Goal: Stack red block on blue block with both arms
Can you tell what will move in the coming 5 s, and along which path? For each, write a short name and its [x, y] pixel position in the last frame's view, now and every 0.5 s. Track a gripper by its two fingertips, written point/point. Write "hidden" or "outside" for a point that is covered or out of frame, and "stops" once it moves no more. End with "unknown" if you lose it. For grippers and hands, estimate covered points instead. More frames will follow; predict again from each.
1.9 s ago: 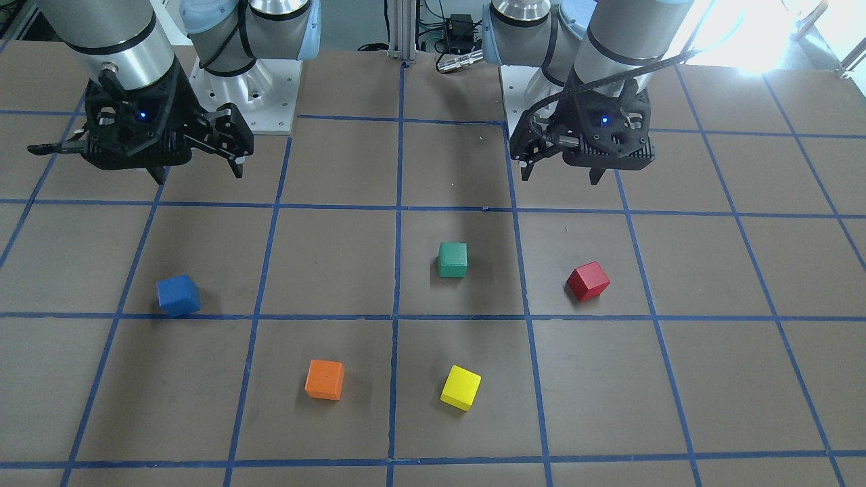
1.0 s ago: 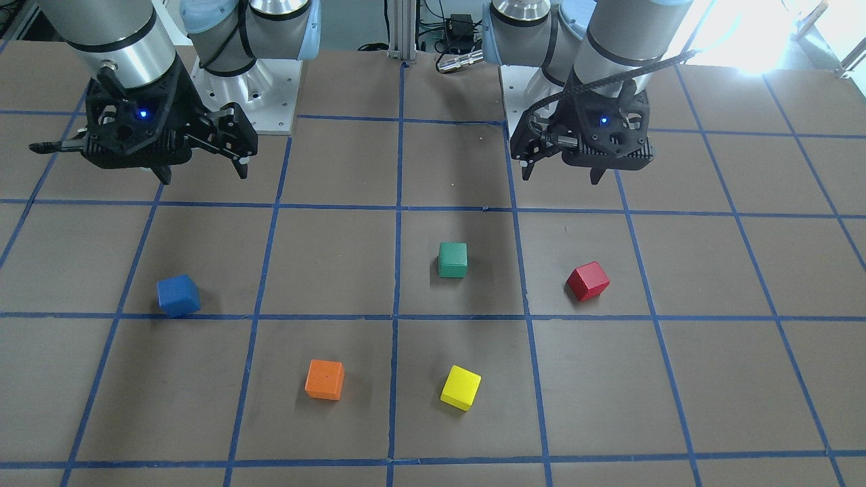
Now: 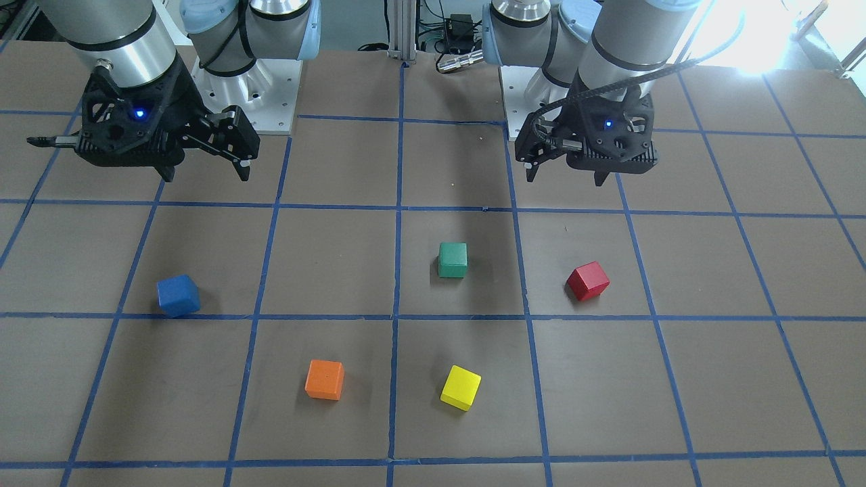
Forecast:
red block: [587, 281] [587, 281] [587, 281] [587, 282] [587, 283] [587, 284] [594, 296] [542, 308] [466, 318] [391, 329] [381, 314]
robot's left gripper: [595, 181]/[534, 178] [635, 199]/[575, 194] [632, 244]/[580, 241] [622, 259]/[575, 257] [615, 271]/[570, 272] [605, 275]/[570, 277] [608, 286]/[581, 287] [583, 310]/[553, 311] [495, 330]/[463, 329] [411, 320]/[381, 317] [397, 308]/[369, 305]

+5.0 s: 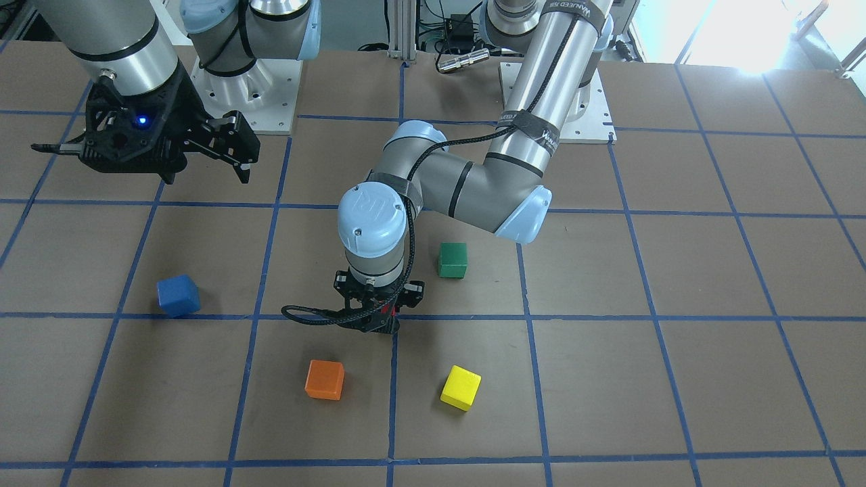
red block: [380, 313] [380, 313] [380, 313] [380, 313] [380, 313] [380, 313] [380, 313] [380, 313] [345, 298] [307, 283] [264, 275]
robot's left gripper: [397, 308]/[369, 305] [410, 295]/[368, 290] [495, 276]/[438, 272] [608, 235]/[544, 233] [615, 194]/[552, 193] [590, 192]/[530, 189] [585, 191]/[526, 187] [584, 191]/[525, 187] [584, 191]/[525, 187] [584, 192]/[524, 188] [583, 198]/[524, 194]
robot's right gripper: [243, 178]/[174, 178] [242, 178]/[173, 178] [260, 185]/[193, 186] [331, 231]/[270, 234] [360, 267]/[304, 269] [387, 288]/[334, 287] [404, 304]/[355, 298] [404, 308]/[357, 299] [394, 309]/[366, 304] [361, 297]/[330, 291] [250, 260]/[214, 259]

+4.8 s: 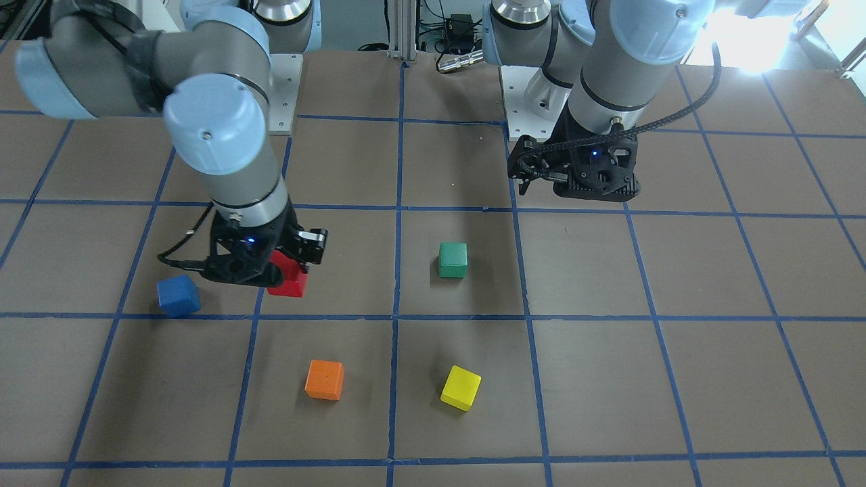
red block: [286, 275] [238, 275] [190, 275] [168, 276] stops
robot's right gripper: [306, 270]/[272, 266] [201, 261]/[165, 263] [175, 258]/[140, 267] [168, 265]/[134, 275] [173, 269]/[140, 275] [180, 270]/[148, 277] [177, 269]/[144, 277] [178, 269]/[146, 278] [184, 267]/[129, 282] [167, 264]/[103, 279] [216, 226]/[145, 240]

